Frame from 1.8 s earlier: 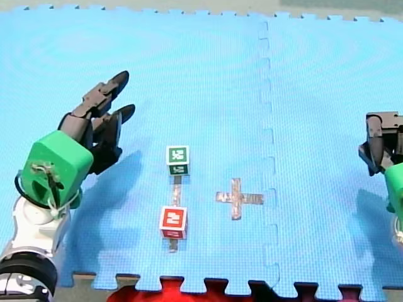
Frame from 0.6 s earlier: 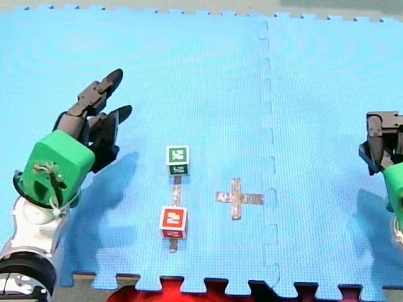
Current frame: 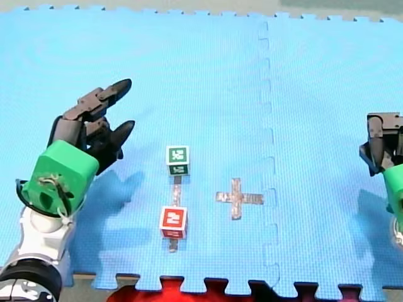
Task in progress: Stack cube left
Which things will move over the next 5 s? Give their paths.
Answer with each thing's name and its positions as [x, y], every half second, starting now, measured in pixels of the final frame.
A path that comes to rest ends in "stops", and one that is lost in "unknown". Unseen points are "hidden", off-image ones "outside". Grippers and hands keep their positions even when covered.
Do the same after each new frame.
red cube with white markers: [173, 223] [173, 223] [173, 223] [173, 223] [173, 223] [173, 223] [173, 223] [173, 223] [173, 222] [171, 225] [166, 233]
robot's left hand: [127, 140] [127, 144] [125, 180] [114, 179] [118, 204] [141, 216] [153, 225] [155, 229] [160, 227] [153, 226] [142, 227]

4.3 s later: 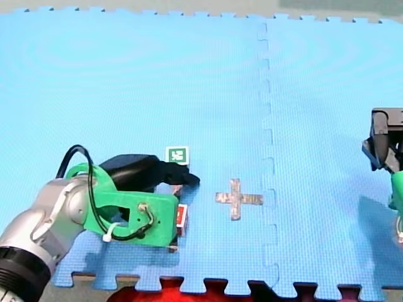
red cube with white markers: [174, 221] [168, 229] [163, 237] [163, 236] [162, 241] [161, 244] stops
robot's left hand: [156, 227] [149, 226] [138, 229] [160, 214] [174, 211] [168, 207] [142, 231] [112, 234] [113, 238] [119, 236] [123, 247]
robot's right hand: [358, 132] [356, 132] [352, 133] [350, 131] [345, 133] [342, 134] [345, 132] [354, 128] [359, 126] [361, 122] [362, 121]

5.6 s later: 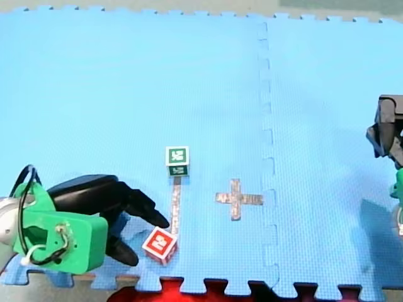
red cube with white markers: [161, 245] [161, 245] [161, 245] [161, 245] [161, 245] [161, 246] [162, 248] [162, 248] [162, 247] [172, 235] [189, 213]
robot's left hand: [118, 249] [126, 246] [126, 251] [128, 253] [132, 254] [138, 267] [140, 266] [142, 259] [142, 259] [153, 247] [169, 223]
robot's right hand: [363, 119] [364, 119] [363, 120] [364, 118] [369, 114] [370, 113] [369, 112] [370, 113] [371, 113] [365, 117] [356, 119]

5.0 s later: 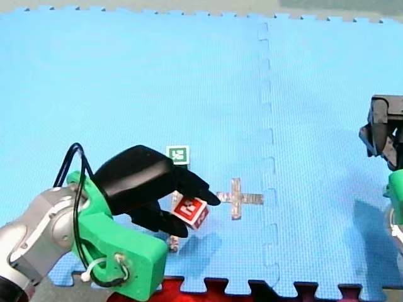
red cube with white markers: [190, 212] [208, 182] [221, 159] [219, 165] [220, 166] [225, 168] [233, 173] [234, 180] [229, 190] stops
robot's left hand: [170, 221] [187, 186] [198, 171] [199, 175] [200, 175] [209, 180] [215, 182] [215, 189] [211, 198] [207, 199] [211, 198]
robot's right hand: [356, 119] [356, 123] [352, 122] [351, 120] [347, 118] [344, 117] [345, 116] [347, 113] [345, 111] [343, 111] [340, 111]

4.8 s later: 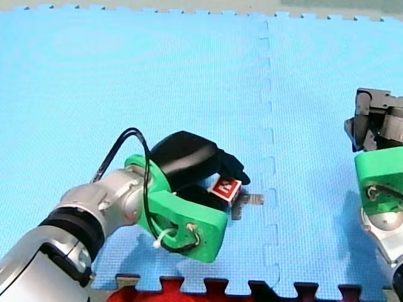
red cube with white markers: [225, 191] [232, 189] [247, 192] [250, 195] [250, 193] [252, 194] [247, 194] [231, 186] [227, 189] [226, 192] [224, 193]
robot's left hand: [209, 199] [216, 197] [237, 206] [240, 211] [242, 212] [243, 212] [236, 208] [219, 198] [215, 201] [212, 203] [209, 211]
robot's right hand: [341, 111] [340, 111] [342, 111] [344, 111] [347, 114] [350, 117] [348, 117] [349, 117] [348, 117] stops

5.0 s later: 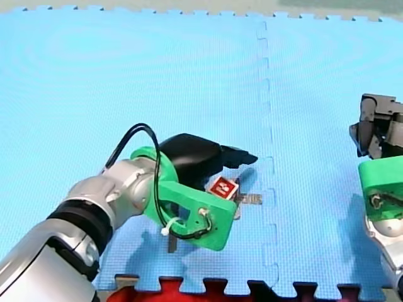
robot's left hand: [209, 211] [210, 209] [208, 202] [188, 167] [173, 153] [147, 150] [140, 151] [137, 162] [133, 172] [144, 168] [150, 179]

